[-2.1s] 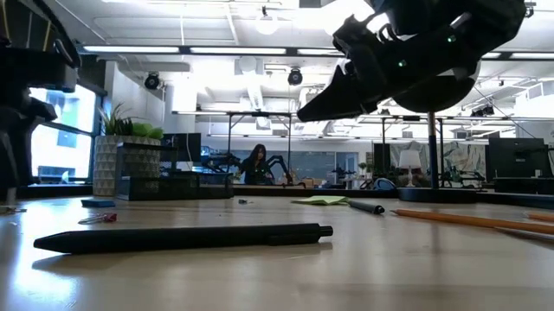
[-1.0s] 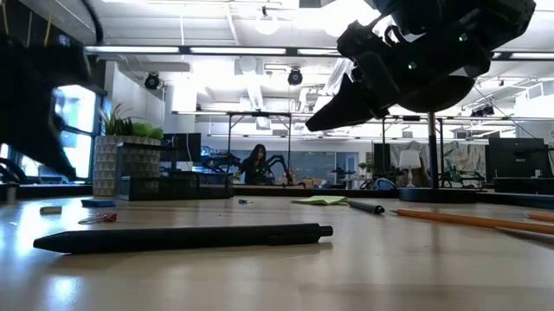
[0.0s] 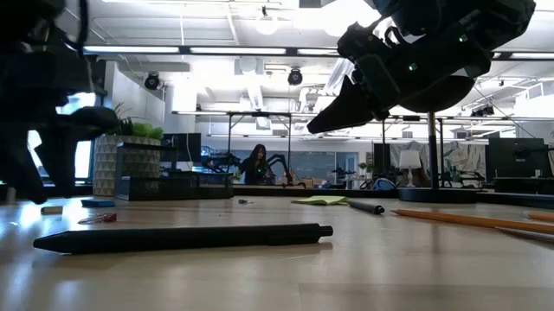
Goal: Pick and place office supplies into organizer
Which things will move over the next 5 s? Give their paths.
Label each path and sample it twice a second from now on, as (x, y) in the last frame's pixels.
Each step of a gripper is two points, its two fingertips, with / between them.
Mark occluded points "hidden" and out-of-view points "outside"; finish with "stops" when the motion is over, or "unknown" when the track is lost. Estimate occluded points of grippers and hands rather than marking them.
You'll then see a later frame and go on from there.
yellow binder clip: (51, 210) (51, 210) (51, 210) (52, 209) (54, 209) (55, 209) (55, 209) (55, 209) (53, 208) (64, 199) (117, 173)
robot's left gripper: (68, 199)/(43, 205) (67, 204)/(41, 208) (63, 215)/(36, 221) (50, 219)/(35, 222) (63, 207)/(43, 211) (59, 194)/(54, 194) (75, 194)/(39, 197) (67, 208)/(38, 211) (58, 209)/(45, 211) (63, 205)/(52, 206) (116, 167)/(110, 169)

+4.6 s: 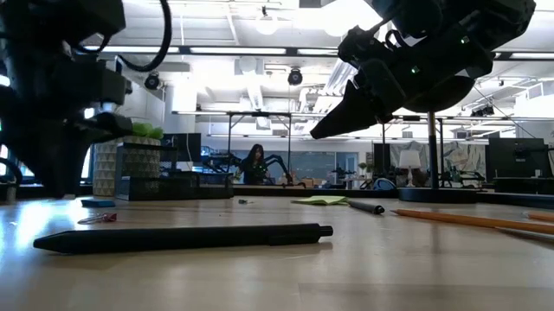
yellow binder clip: (67, 196) (130, 167) (158, 165) hidden hidden hidden hidden hidden hidden hidden hidden
robot's left gripper: (71, 196)/(61, 197) (133, 162)/(130, 164) (161, 160)/(161, 162) (157, 162)/(158, 164) (156, 160)/(159, 165) (181, 106)/(179, 101) (146, 106)/(140, 99) (114, 106)/(104, 99) (100, 110)/(88, 103) (91, 86)/(67, 73) (219, 121)/(208, 109)
robot's right gripper: (311, 135)/(312, 136) (311, 135)/(312, 136) (312, 136)/(313, 137) (312, 137)/(313, 138) (312, 137)/(314, 138) (307, 135)/(309, 137) (347, 171)/(345, 169) (254, 64)/(253, 72) (228, 101)/(225, 110) (328, 142)/(315, 150) (434, 100)/(414, 107)

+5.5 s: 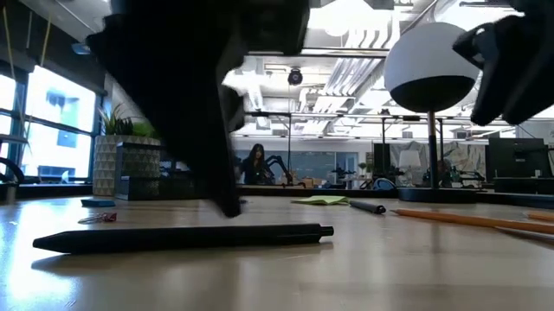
black click pen: (183, 238) (183, 238) (196, 234) (211, 172) (226, 109) (216, 74) (181, 83) (168, 97) (166, 106) (169, 105) (159, 114)
robot's left gripper: (236, 213)/(228, 209) (221, 243)/(220, 247) (214, 256)/(213, 258) (228, 237)/(228, 238) (249, 137)/(249, 137) (222, 65)/(224, 65) (187, 81)/(188, 80) (169, 95)/(171, 95) (169, 104)/(171, 103) (172, 101)/(174, 101) (158, 105)/(160, 105)
robot's right gripper: (509, 123)/(480, 125) (522, 148)/(491, 146) (512, 146)/(484, 143) (512, 146)/(484, 144) (521, 145)/(493, 142) (506, 122)/(484, 120) (441, 97)/(434, 96) (382, 95)/(388, 95) (381, 102)/(386, 102) (386, 59)/(381, 70) (407, 63)/(399, 76)

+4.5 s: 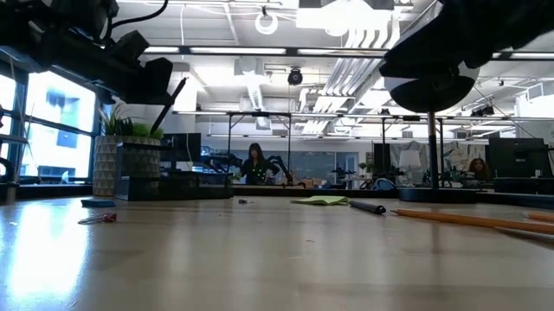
black click pen: (169, 105) (159, 114) (151, 130) (150, 169) stops
robot's left gripper: (172, 101)/(174, 101) (158, 105)/(160, 105) (158, 123)/(160, 123) (156, 127)/(165, 129) (189, 102)/(194, 100) (158, 75)/(156, 70) (138, 76)/(137, 74) (143, 86)/(142, 85) (145, 86)/(145, 85) (146, 83)/(146, 82) (157, 70)/(158, 70)
robot's right gripper: (386, 59)/(381, 70) (407, 63)/(399, 76) (408, 64)/(400, 76) (410, 65)/(401, 77) (411, 84)/(404, 95) (367, 73)/(360, 84) (288, 124)/(290, 128) (247, 147)/(248, 150) (247, 158)/(247, 161) (246, 160)/(246, 162) (236, 169)/(236, 169)

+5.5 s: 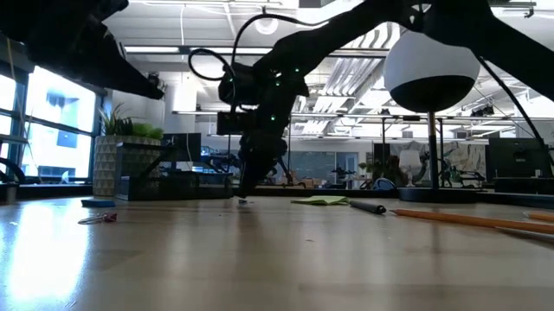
small purple binder clip: (244, 201) (244, 201) (244, 201) (244, 201) (209, 160) (175, 119) (164, 130) hidden hidden hidden hidden
robot's left gripper: (161, 97)/(161, 97) (157, 94)/(156, 94) (157, 94)/(156, 94) (157, 94)/(156, 94) (151, 69)/(150, 69) (149, 59)/(148, 58) (144, 9)/(143, 7) (143, 16)/(142, 14) (143, 15)/(142, 13) outside outside
robot's right gripper: (242, 198)/(240, 197) (243, 198)/(241, 197) (245, 206)/(243, 204) (244, 204)/(243, 204) (189, 147)/(190, 147) (165, 108)/(168, 109) (161, 127)/(165, 128) (161, 128)/(170, 131) (120, 138)/(133, 141) (90, 180)/(114, 183) (88, 194)/(115, 193)

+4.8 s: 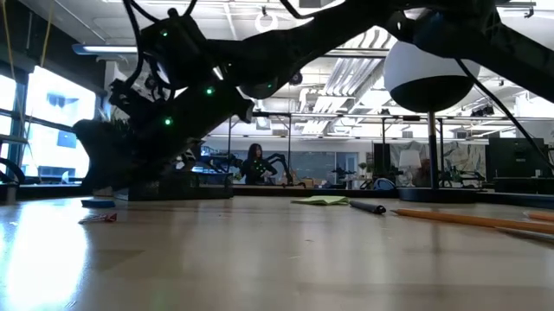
blue eraser: (98, 203) (104, 193) (111, 182) (119, 171) (159, 163) hidden hidden hidden hidden hidden hidden
robot's right gripper: (85, 188)/(114, 186) (86, 208)/(109, 205) (94, 208)/(100, 207) (121, 165)/(127, 163) (157, 161)/(161, 159) (162, 160)/(169, 155) (156, 159)/(163, 156) (159, 162)/(163, 162) (121, 143)/(124, 147) (99, 181)/(103, 186) (98, 193)/(96, 194)

